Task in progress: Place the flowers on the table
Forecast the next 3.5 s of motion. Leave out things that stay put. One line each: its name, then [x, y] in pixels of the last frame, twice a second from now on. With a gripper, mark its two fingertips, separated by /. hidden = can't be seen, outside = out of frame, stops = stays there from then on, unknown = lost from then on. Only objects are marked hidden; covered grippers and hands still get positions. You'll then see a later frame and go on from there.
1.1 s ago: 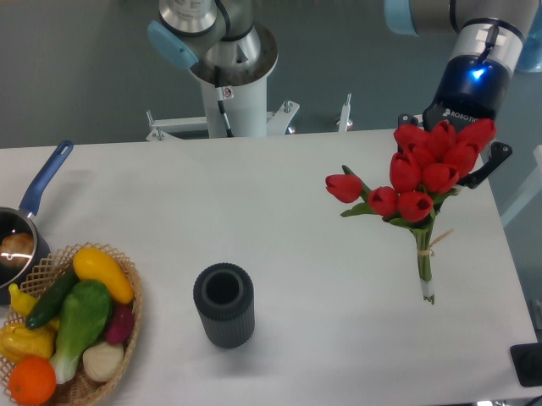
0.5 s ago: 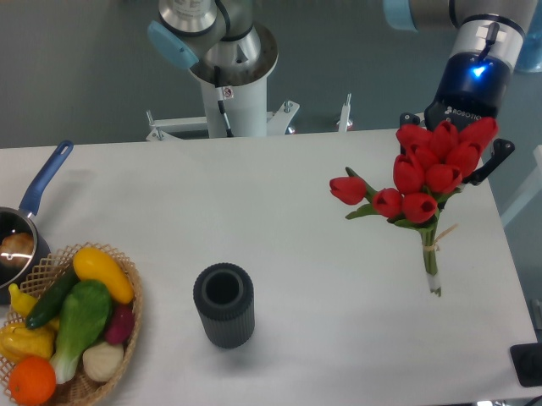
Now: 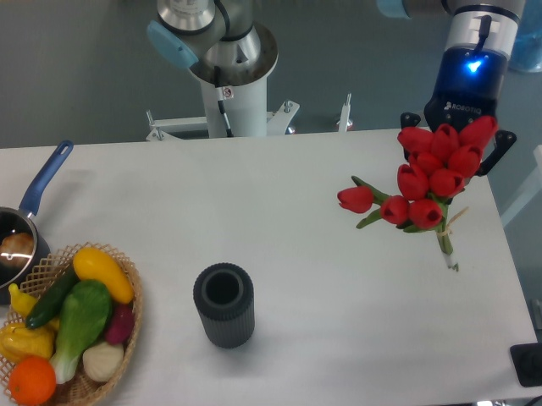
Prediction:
red tulip bouquet: [429, 186] [400, 221] [377, 249] [365, 271] [357, 290] [361, 304] [367, 317] [372, 326]
gripper: [449, 204]/[424, 199] [422, 226]/[400, 223] [399, 248]/[380, 243] [385, 264]/[369, 258] [375, 283]/[359, 277] [376, 296]/[360, 290] [397, 301]/[352, 287] [419, 293]/[369, 282]

